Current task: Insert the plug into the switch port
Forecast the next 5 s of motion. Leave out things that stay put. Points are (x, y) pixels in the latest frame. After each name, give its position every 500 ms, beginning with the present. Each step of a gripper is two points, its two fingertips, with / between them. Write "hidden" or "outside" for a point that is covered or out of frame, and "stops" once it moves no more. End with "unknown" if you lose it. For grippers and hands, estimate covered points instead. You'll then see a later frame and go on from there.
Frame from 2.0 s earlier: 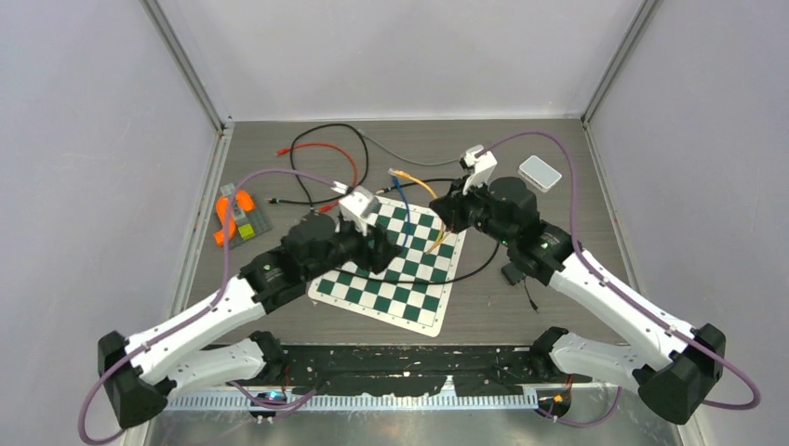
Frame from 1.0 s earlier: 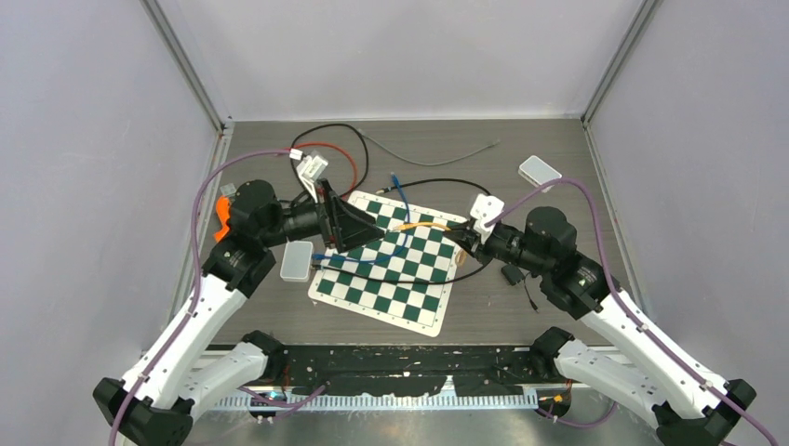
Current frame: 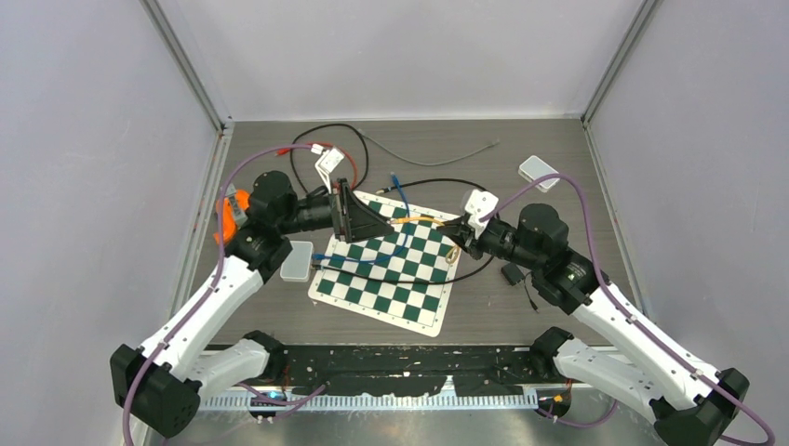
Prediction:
yellow ethernet cable: (439, 230) (442, 247) (443, 260) (434, 260) (431, 261) (429, 260) (429, 255) (444, 236) (442, 249) (441, 256) (438, 256)
robot's left gripper: (390, 223)/(393, 227) (374, 216)/(381, 231) (355, 204)/(364, 228) (363, 215)/(367, 231) (364, 220)/(365, 233) (365, 227)/(365, 233) (363, 224)/(364, 227) (369, 227)/(370, 230) (370, 239)/(371, 242) (370, 246)/(370, 248) (339, 210)/(364, 240)
robot's right gripper: (439, 225)/(440, 224) (435, 225)/(436, 225) (429, 241)/(429, 241) (417, 246)/(417, 246) (414, 246)/(414, 245) (413, 248)/(413, 247) (413, 227)/(423, 221) (425, 211)/(435, 184) (388, 251)/(386, 231) (384, 244)/(383, 238) (388, 235)/(387, 234)

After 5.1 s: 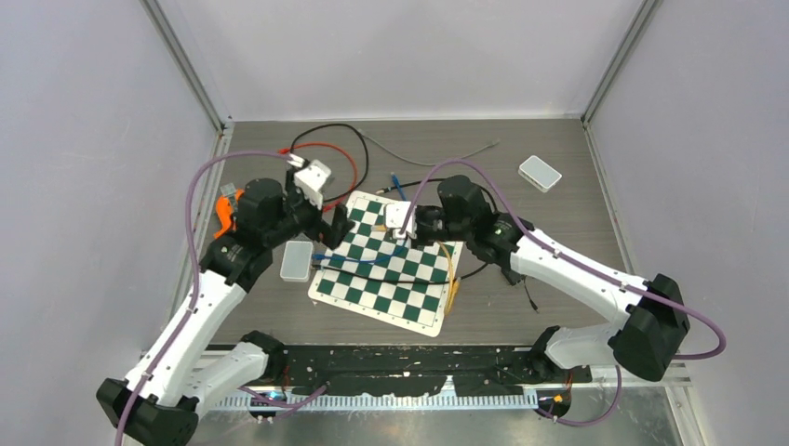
yellow ethernet cable: (438, 256) (411, 272) (400, 283) (391, 292) (388, 293) (386, 292) (381, 298) stops
robot's left gripper: (323, 198)/(354, 221) (269, 226)/(293, 214) (275, 246)/(290, 238) (280, 252)/(292, 244) (284, 257)/(295, 250) (285, 257)/(295, 251) (274, 253)/(285, 247) (274, 257)/(286, 250) (279, 258)/(289, 252) (281, 262)/(291, 256) (276, 264)/(288, 258)
robot's right gripper: (391, 228)/(391, 226) (368, 228)/(369, 227) (339, 246)/(339, 244) (338, 261)/(338, 259) (336, 264)/(336, 262) (333, 258)/(333, 257) (327, 270)/(327, 269) stops

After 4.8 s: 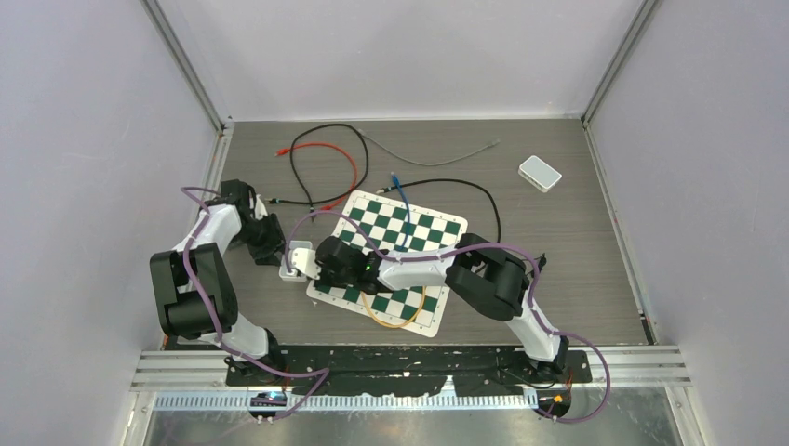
white network switch: (296, 260) (296, 260) (296, 260) (296, 260) (296, 260) (296, 259) (299, 253) (302, 249) stops

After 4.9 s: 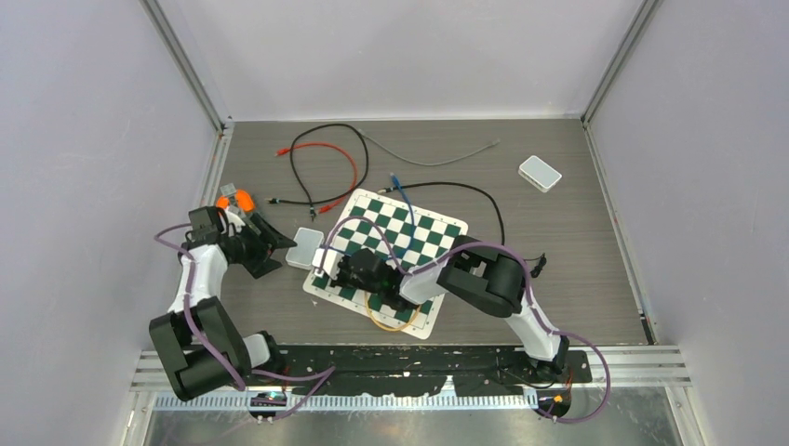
yellow ethernet cable: (376, 303) (376, 295) (375, 291) (375, 288) (375, 286) (377, 286) (379, 284) (383, 283) (380, 276) (376, 259) (374, 243)
white network switch: (304, 248) (303, 234) (303, 226) (307, 220) (309, 216) (313, 218) (315, 219) (320, 215) (316, 202) (306, 180) (307, 160)
blue ethernet cable: (388, 240) (388, 235) (388, 232) (389, 229) (390, 228) (391, 229) (392, 229) (394, 226) (391, 222) (374, 212) (367, 195)
black ethernet cable: (430, 239) (430, 237) (429, 235) (429, 234) (429, 234) (430, 234) (432, 234) (434, 233) (433, 231) (424, 225) (417, 217)
robot's left gripper: (281, 264)/(294, 244) (276, 261)/(292, 240) (287, 239)/(298, 221) (299, 235)/(306, 221) (304, 225)/(306, 220) (310, 228)/(312, 224) (314, 230)/(317, 226) (317, 226)/(320, 222) (312, 215)/(315, 211) (293, 187)/(296, 183) (283, 174)/(287, 169)
robot's right gripper: (328, 263)/(328, 262) (327, 253)/(327, 252) (326, 246)/(327, 245) (327, 244)/(328, 243) (327, 240)/(327, 239) (330, 242)/(330, 241) (332, 243)/(333, 242) (338, 255)/(344, 238) (371, 254)/(388, 234) (436, 224)/(462, 216) (444, 233)/(472, 226)

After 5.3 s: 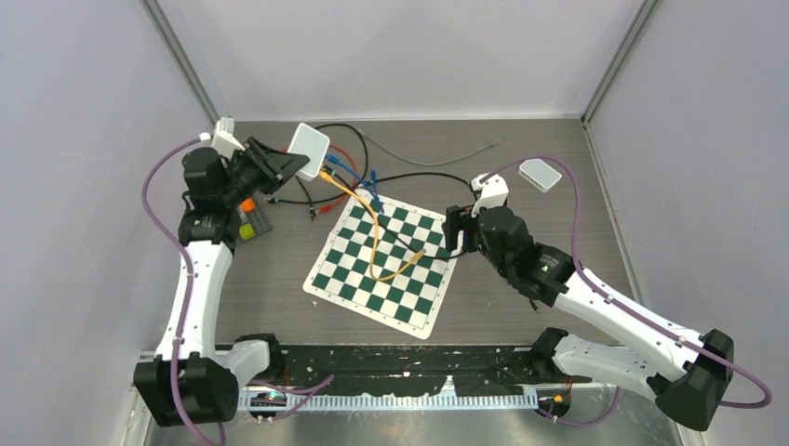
yellow ethernet cable: (374, 234) (404, 222) (435, 211) (445, 211) (450, 214) (454, 214) (459, 215) (463, 215) (461, 210) (452, 213) (451, 213)
white network switch: (308, 150) (343, 140) (378, 130) (394, 129) (405, 131) (411, 130) (416, 131) (423, 135) (425, 133) (424, 144) (424, 145)
blue ethernet cable: (364, 186) (390, 177) (416, 167) (426, 169) (430, 174) (433, 175) (437, 177) (439, 182) (432, 183) stops
black ethernet cable: (413, 213) (437, 199) (462, 185) (471, 185) (475, 188) (478, 189) (481, 191) stops
robot's left gripper: (303, 162)/(306, 158) (348, 137)/(351, 133) (378, 138)/(380, 133) (389, 141)/(391, 137) (399, 140)/(400, 136) (404, 139)/(406, 136) (409, 142)/(411, 138) (419, 141)/(422, 137) (421, 135)/(426, 130) (401, 155)/(413, 141) (368, 147)/(394, 137)
robot's right gripper: (445, 224)/(475, 217) (428, 211)/(454, 203) (424, 202)/(446, 194) (440, 185)/(458, 175) (435, 154)/(447, 143) (432, 147)/(432, 147) (434, 145)/(435, 144) (456, 142)/(476, 124) (484, 147)/(510, 141) (503, 150)/(533, 150) (519, 192)/(541, 203)

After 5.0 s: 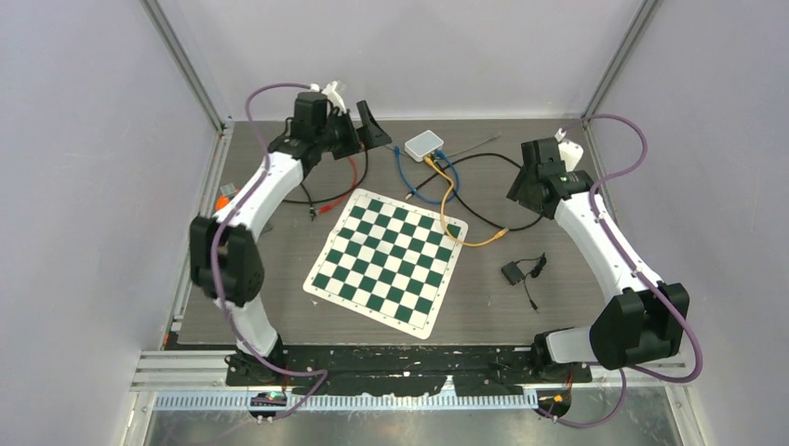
black power adapter with cord: (520, 275) (520, 275) (520, 274) (516, 272) (504, 269) (496, 267) (496, 267) (496, 267) (496, 267) (498, 267) (520, 260)
robot's left gripper: (364, 149)/(390, 140) (314, 217)/(347, 218) (316, 236)/(347, 239) (314, 235)/(346, 239) (311, 234)/(343, 237) (309, 233)/(342, 236) (311, 233)/(344, 237) (311, 233)/(344, 237) (311, 234)/(344, 238) stops
robot's right gripper: (519, 198)/(541, 209) (518, 252)/(539, 269) (524, 244)/(541, 260) (538, 249)/(538, 249) (512, 245)/(516, 246) (525, 228)/(543, 242) (523, 253)/(528, 269) (520, 266)/(518, 280) (529, 269)/(525, 281) (527, 276)/(527, 276) (579, 236)/(579, 237)

